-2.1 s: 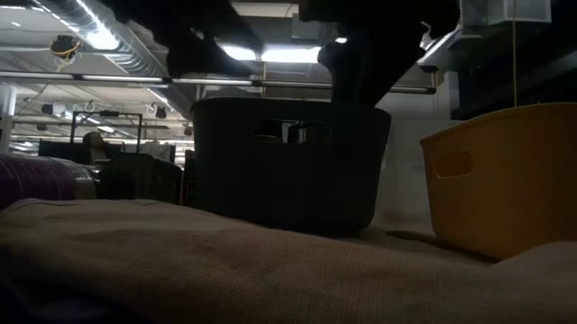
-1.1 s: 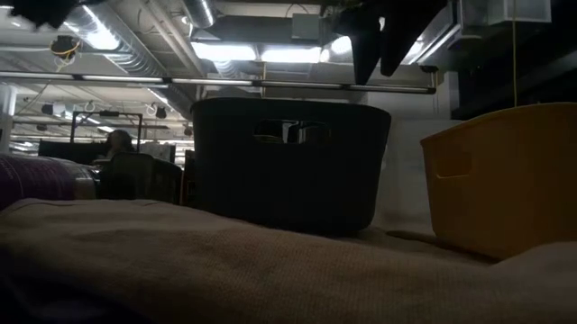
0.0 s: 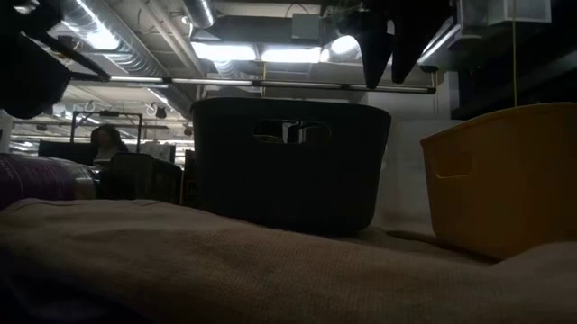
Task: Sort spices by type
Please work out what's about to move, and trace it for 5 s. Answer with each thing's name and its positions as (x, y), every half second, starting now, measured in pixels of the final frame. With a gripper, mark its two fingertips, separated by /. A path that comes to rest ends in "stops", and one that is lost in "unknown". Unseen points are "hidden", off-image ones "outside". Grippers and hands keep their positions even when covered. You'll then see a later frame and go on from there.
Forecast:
round spice jar with dark lid: hidden hidden hidden (73, 90) (169, 57) (227, 62) (247, 83) (267, 103) (272, 117) (273, 131) (269, 155)
robot's left gripper: outside outside outside (61, 95)/(63, 63) (188, 61)/(191, 42) (248, 80)/(256, 66) (264, 114)/(273, 105) (270, 123)/(280, 114) (277, 129)/(286, 120) (275, 132)/(289, 117) (275, 125)/(288, 110)
robot's right gripper: (395, 75)/(372, 82) (395, 75)/(372, 81) (398, 72)/(374, 81) (326, 43)/(311, 56) (287, 18)/(276, 32) (283, 48)/(278, 54) (274, 57)/(273, 59) stops

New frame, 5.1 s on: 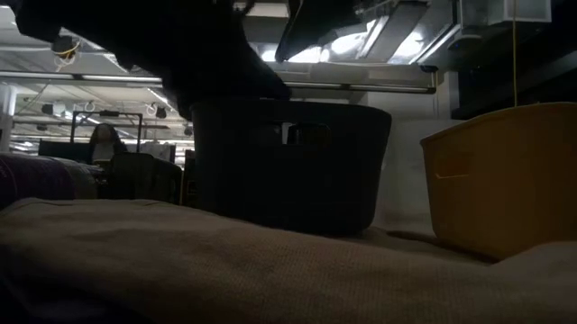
small dark rectangular spice tin: (195, 183) (195, 183) (195, 183) (195, 183) (195, 183) (196, 182) (232, 145) (292, 83) (350, 94) hidden hidden
robot's left gripper: (275, 114)/(288, 97) (268, 48)/(277, 24) (232, 76)/(239, 68) (217, 134)/(215, 132) (211, 174)/(207, 176) (205, 191)/(202, 193) (224, 171)/(223, 170) (290, 91)/(292, 88) (355, 96)/(358, 91) (367, 151)/(371, 149) (363, 163)/(367, 162)
robot's right gripper: (281, 49)/(278, 53) outside/(303, 0) outside outside outside outside (449, 52)/(446, 58) (461, 107)/(458, 112) (449, 102)/(445, 108) (459, 73)/(450, 88) (460, 62)/(450, 81)

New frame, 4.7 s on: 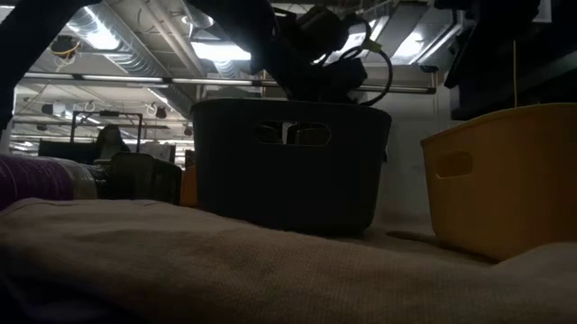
robot's left gripper: (364, 155)/(368, 153) (365, 172)/(369, 171) (364, 177)/(368, 176) (365, 176)/(369, 176) (364, 176)/(370, 176) (366, 154)/(372, 152) (353, 109)/(357, 104) (350, 108)/(355, 102) (350, 108)/(356, 102) stops
robot's right gripper: (460, 62)/(450, 80) (460, 62)/(450, 81) (461, 62)/(450, 81) (462, 62)/(452, 81) (463, 62)/(452, 81) (486, 52)/(468, 79) outside/(572, 63) outside outside outside outside

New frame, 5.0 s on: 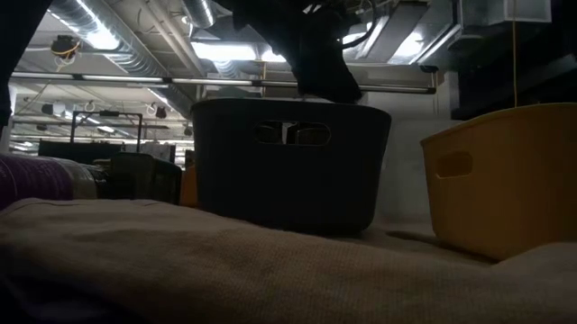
robot's left gripper: (354, 105)/(359, 98) (356, 103)/(361, 96) (348, 96)/(352, 88) (342, 92)/(345, 83) (341, 92)/(345, 84) (335, 97)/(338, 89) (335, 97)/(339, 88) (335, 97)/(339, 88) (305, 76)/(307, 65) (180, 64)/(172, 46) (124, 121)/(106, 111)
robot's right gripper: outside outside outside outside outside outside outside outside outside outside/(575, 132) outside

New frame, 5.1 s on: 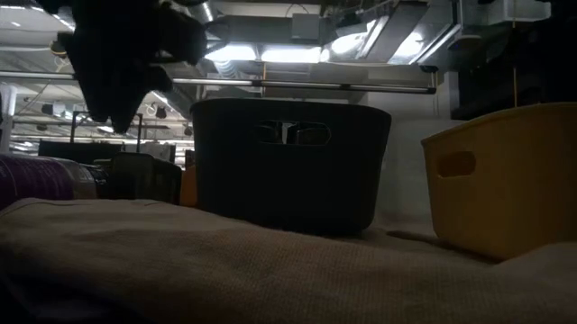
clear spice grinder bottle: (117, 183) (117, 183) (117, 183) (117, 183) (117, 183) (117, 183) (117, 183) (118, 183) (130, 160) (156, 105) (181, 49)
robot's left gripper: (121, 133)/(103, 125) (110, 168)/(90, 163) (113, 175)/(91, 171) (131, 174)/(110, 169) (140, 185)/(119, 182) (142, 185)/(121, 182) (142, 186)/(122, 183) (142, 190)/(116, 188) (147, 192)/(117, 189) (134, 191)/(115, 190) (172, 97)/(157, 83)
robot's right gripper: outside outside outside outside outside outside outside outside outside outside outside/(564, 56)

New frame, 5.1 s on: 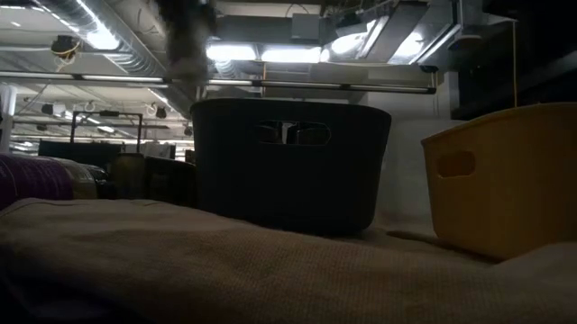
clear spice grinder bottle: (187, 38) (325, 35) (463, 33) (524, 62) (478, 125) (463, 131) (472, 133) (481, 136) (487, 137) (480, 147) (471, 162)
robot's left gripper: (197, 63)/(185, 43) outside outside (515, 87)/(548, 54) (473, 132)/(497, 110) (463, 139)/(486, 117) (480, 137)/(506, 115) (501, 143)/(530, 122) (500, 143)/(530, 122) (500, 142)/(528, 123) (472, 156)/(493, 141)
robot's right gripper: outside/(548, 54) outside/(526, 60) (571, 21)/(518, 41) outside/(525, 21) outside/(525, 20) outside/(525, 20) outside/(525, 20) outside/(523, 17) outside/(523, 17) outside/(527, 17) outside/(531, 17)

